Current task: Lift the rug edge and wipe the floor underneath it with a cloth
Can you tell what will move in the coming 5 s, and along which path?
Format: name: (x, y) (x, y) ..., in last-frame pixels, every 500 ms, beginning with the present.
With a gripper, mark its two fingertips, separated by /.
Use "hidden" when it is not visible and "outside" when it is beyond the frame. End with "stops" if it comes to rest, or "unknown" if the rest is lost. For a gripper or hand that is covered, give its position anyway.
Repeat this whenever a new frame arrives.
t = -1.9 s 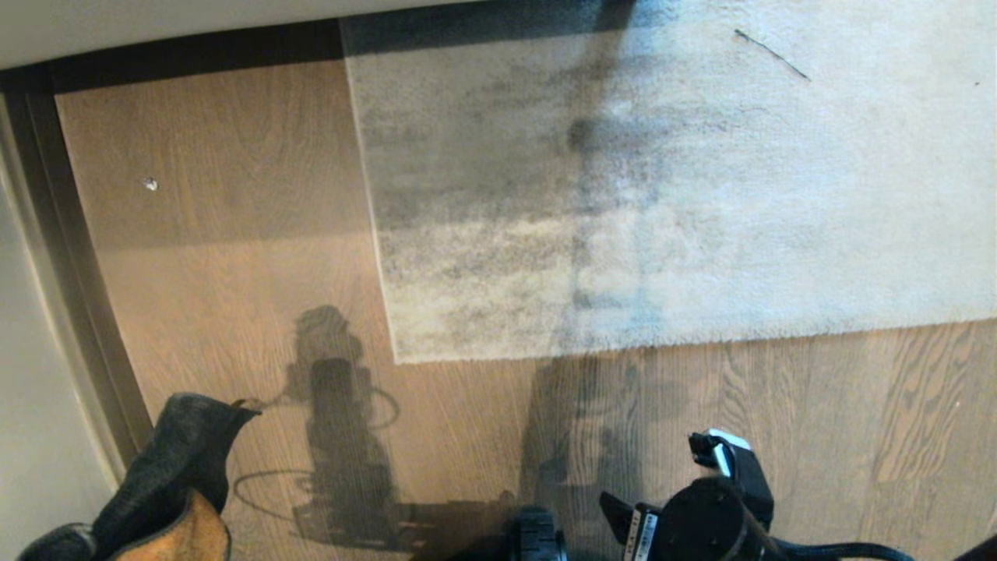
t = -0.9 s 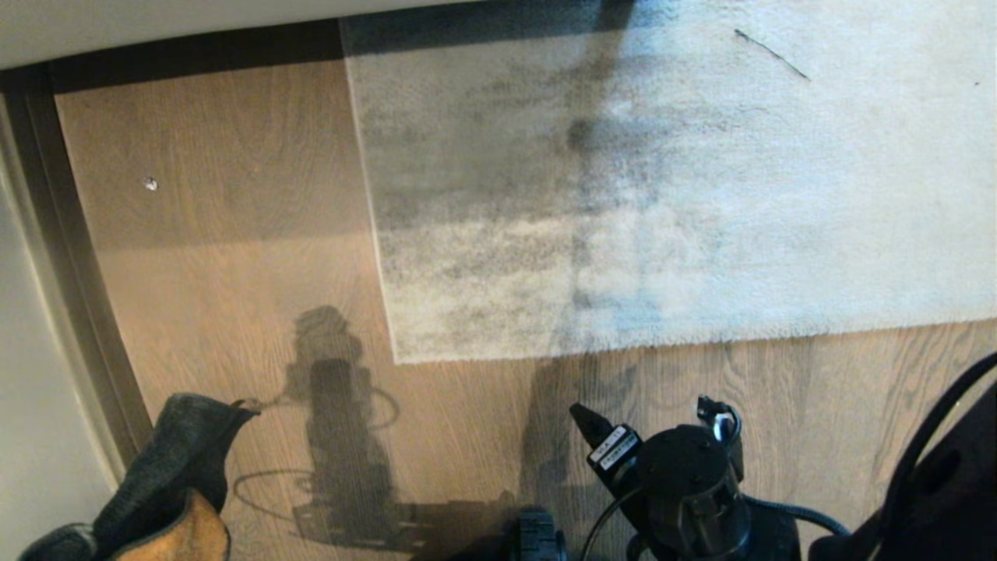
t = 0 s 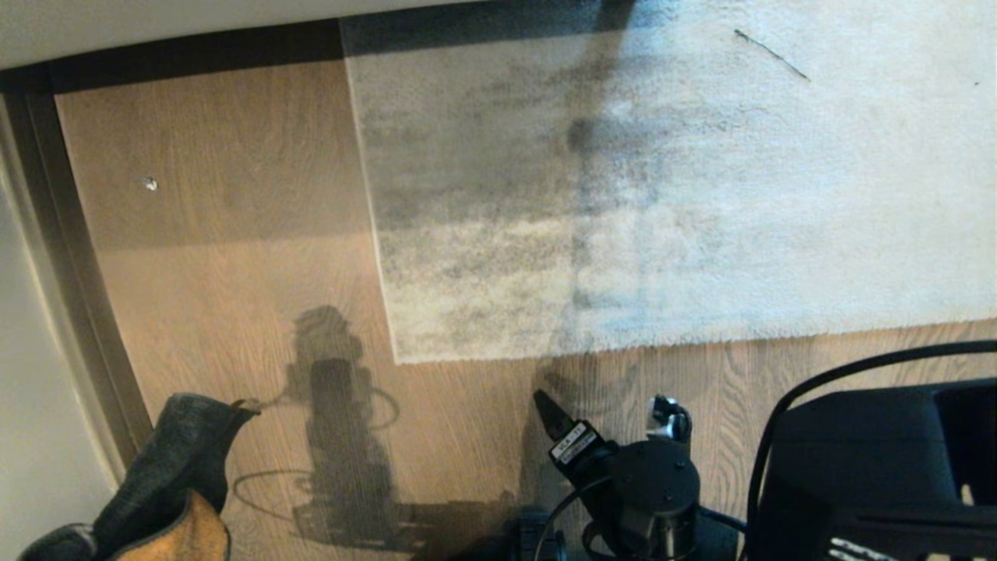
grey and white rug: (676, 171) (676, 171) (676, 171) (676, 171) (676, 170) (676, 168) (676, 167) (676, 167) (676, 167) (685, 156) (699, 137)
robot's right gripper: (520, 393)/(560, 435) (499, 392)/(542, 427) (486, 374)/(533, 403) (485, 355)/(533, 381) (491, 329)/(540, 353) (493, 304)/(542, 330) (511, 267)/(562, 298) (516, 269)/(578, 288) (513, 314)/(582, 313) (516, 288)/(586, 289) (527, 209)/(597, 222)

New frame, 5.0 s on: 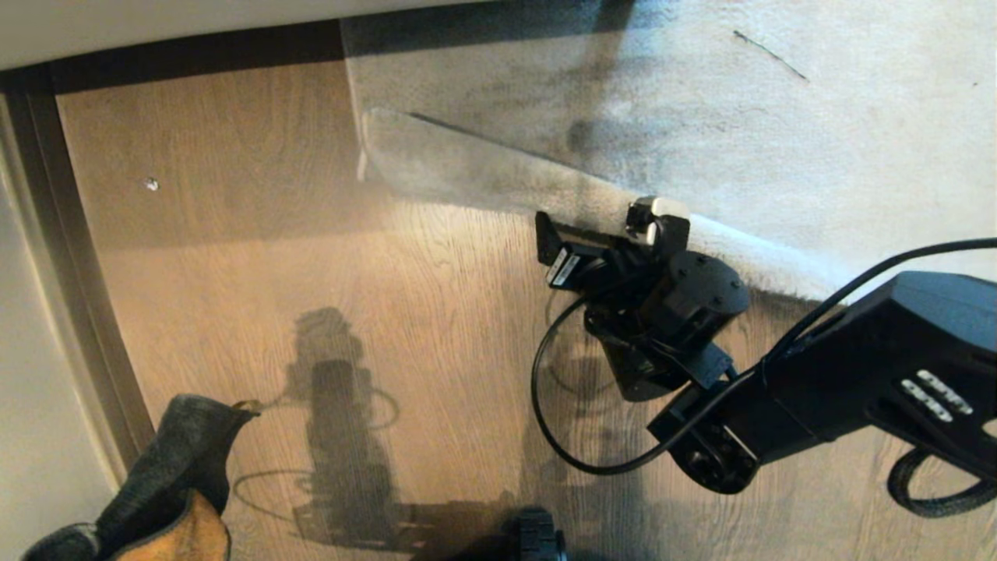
robot's right gripper: (527, 209)/(597, 222) (539, 217)/(609, 225) (562, 184)/(632, 195) (549, 196)/(615, 212) (551, 229)/(607, 252) (535, 207)/(588, 235) (599, 177)/(622, 224) (657, 101)/(657, 164) (667, 99)/(658, 179) (695, 109)/(670, 196) (745, 55)/(701, 153)

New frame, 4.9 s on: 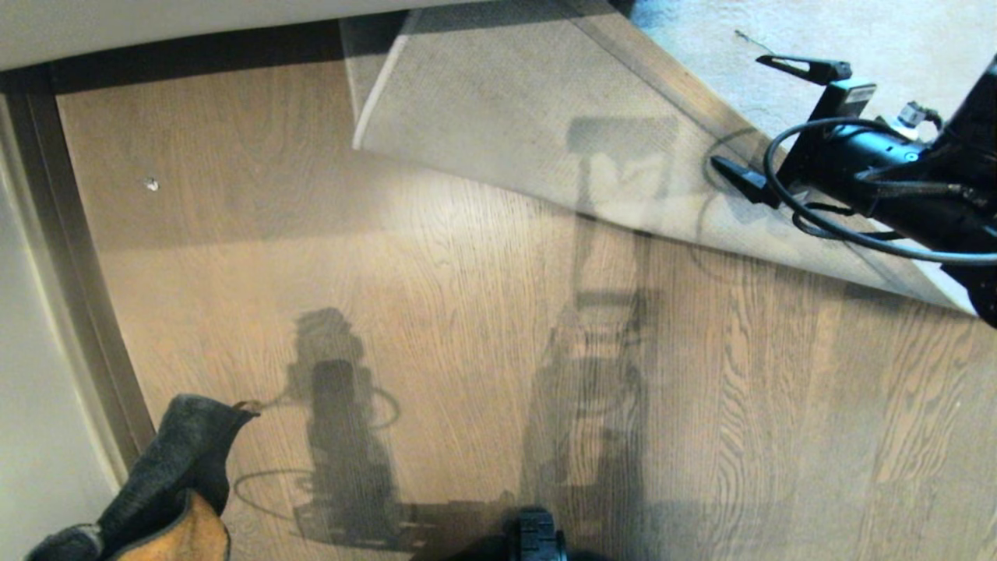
grey and white rug: (710, 128) (710, 128) (710, 128) (710, 128) (710, 128) (710, 128) (707, 128) (696, 128) (685, 128) (677, 125) (671, 121)
robot's right gripper: (737, 65)/(696, 160) (751, 88)/(706, 178) (733, 135)/(688, 216) (751, 84)/(684, 170) (748, 78)/(676, 163) (745, 94)/(672, 168) (725, 120)/(688, 157) (668, 149)/(666, 152) (627, 183)/(625, 186) (658, 152)/(657, 155) (654, 135)/(651, 138)

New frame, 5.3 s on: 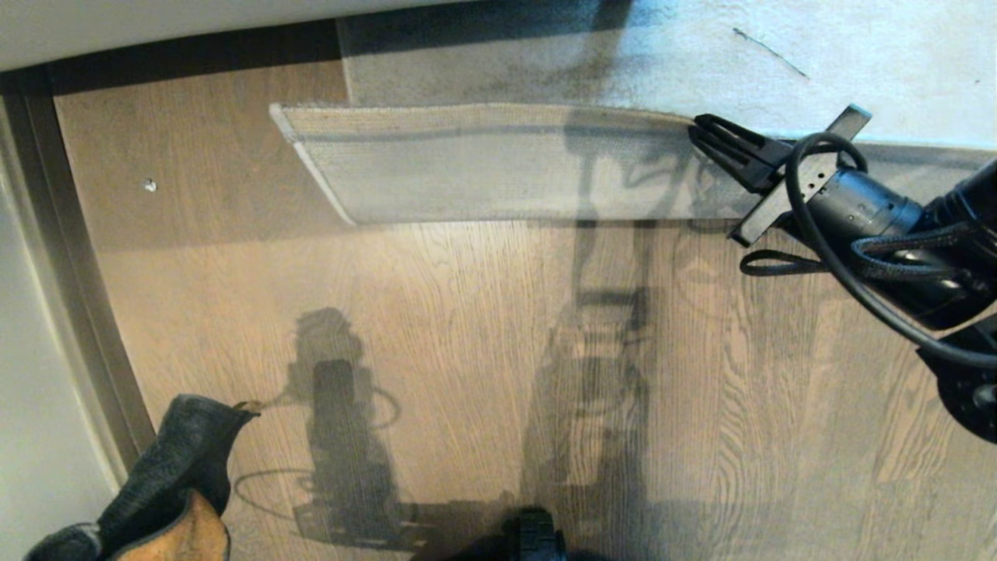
grey and white rug: (667, 118) (683, 166) (676, 171) stops
robot's right gripper: (651, 130)/(648, 133) (670, 112)/(626, 173) (640, 127)/(586, 226) (538, 241)/(506, 373) (473, 409)/(464, 493) (468, 498)/(468, 503) (468, 467)/(468, 469) (487, 458)/(488, 459) (468, 513)/(470, 514) (482, 478)/(484, 479) (483, 459)/(485, 459)

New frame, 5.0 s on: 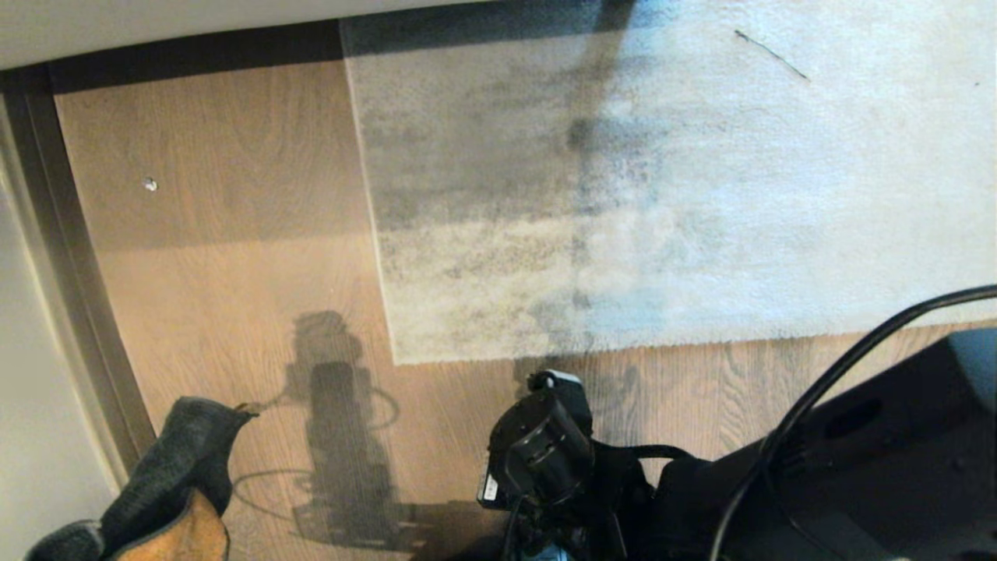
robot's right gripper: (483, 459)/(485, 459) (474, 466)/(514, 470) (484, 411)/(538, 422) (498, 379)/(556, 399) (516, 376)/(575, 401) (508, 376)/(566, 404) (494, 356)/(547, 386) (490, 357)/(542, 385) (486, 353)/(540, 377) (497, 338)/(549, 361) (500, 302)/(554, 326)

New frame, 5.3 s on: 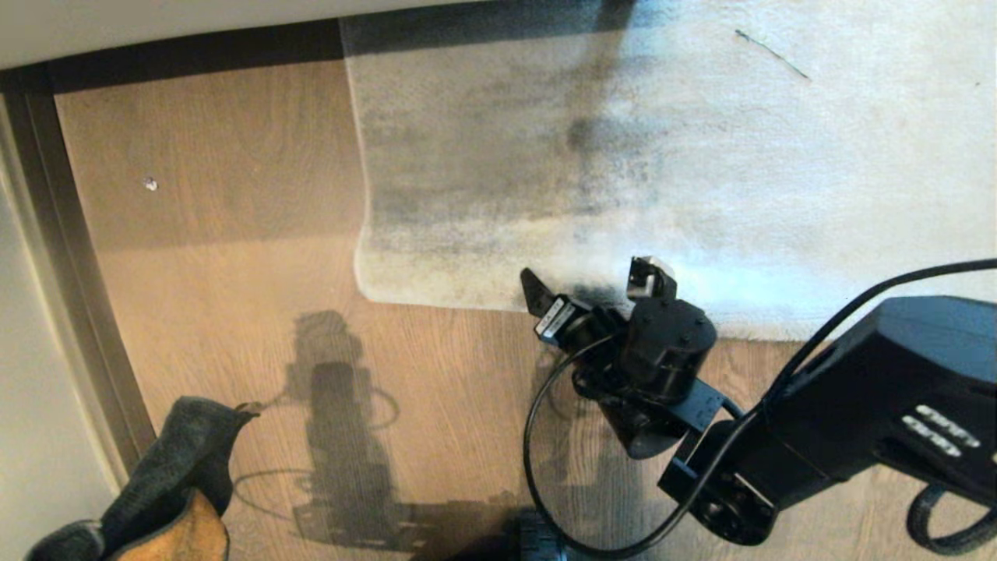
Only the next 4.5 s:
grey and white rug: (679, 164) (689, 154) (690, 153) (692, 150) (689, 150) (687, 151) (690, 145) (689, 145) (692, 142) (694, 139)
robot's right gripper: (509, 267)/(565, 292) (535, 227)/(594, 252) (549, 221)/(610, 244) (557, 210)/(614, 238) (579, 181)/(592, 241) (570, 171)/(576, 235) (581, 147)/(564, 219) (560, 151)/(548, 222) (552, 137)/(545, 207) (559, 129)/(549, 202)

